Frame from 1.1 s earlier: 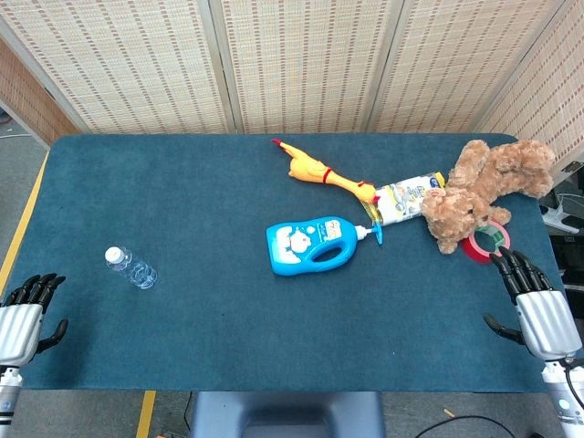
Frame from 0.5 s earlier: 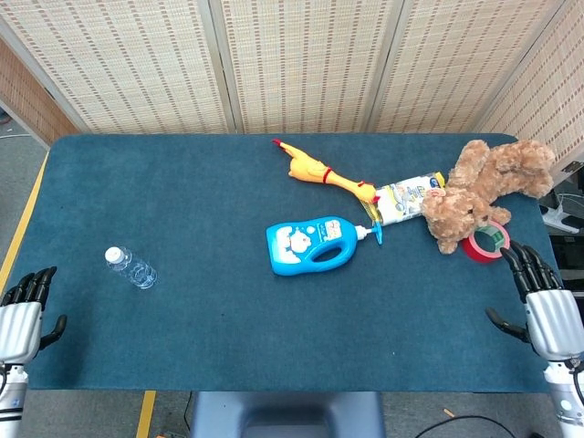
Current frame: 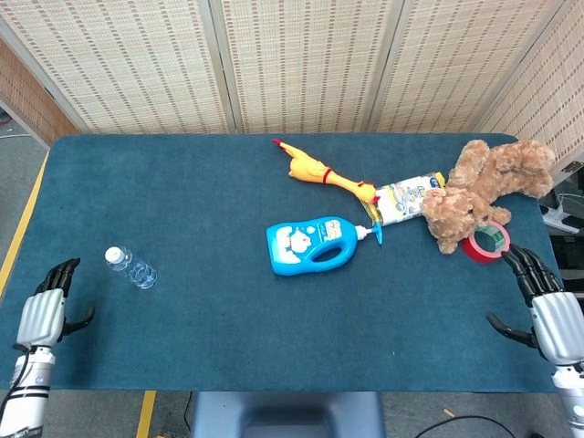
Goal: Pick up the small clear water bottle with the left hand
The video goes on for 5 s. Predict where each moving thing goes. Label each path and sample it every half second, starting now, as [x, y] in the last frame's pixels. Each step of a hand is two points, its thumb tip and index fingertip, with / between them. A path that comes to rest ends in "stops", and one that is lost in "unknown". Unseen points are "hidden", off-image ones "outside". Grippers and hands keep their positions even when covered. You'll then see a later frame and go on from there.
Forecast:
small clear water bottle: [132, 268] [132, 268] [135, 268] [141, 266] [115, 254] [89, 238] [103, 238] [98, 241] [120, 246] [117, 242] [106, 233]
left hand: [93, 307]/[79, 259] [115, 287]/[93, 246] [139, 278]/[119, 243] [152, 267]/[141, 241] [126, 251]/[118, 235] [98, 238]/[92, 220] [108, 232]/[107, 220] [114, 238]/[107, 224] [128, 241]/[125, 228] [122, 235]/[122, 223] [115, 228]/[112, 214]
right hand: [488, 315]/[502, 252] [479, 324]/[484, 264] [476, 321]/[482, 261] [477, 319]/[483, 259] [477, 319]/[481, 258] [474, 320]/[479, 258] stops

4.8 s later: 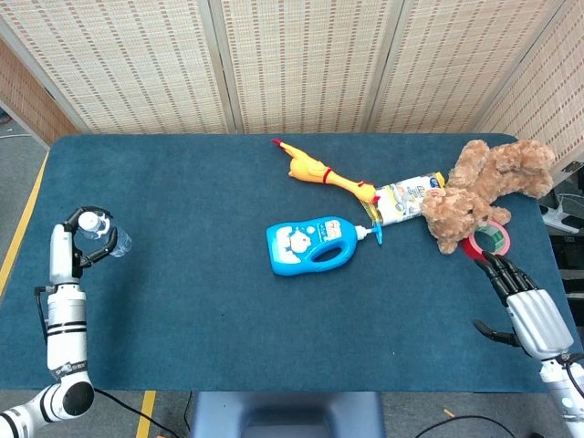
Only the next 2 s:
small clear water bottle: [105, 235] [107, 230] [124, 256] [132, 261] [136, 264]
left hand: [115, 229]/[111, 215] [115, 225]/[112, 212] [131, 249]/[129, 238] [139, 257]/[133, 237] [144, 261]/[136, 236]

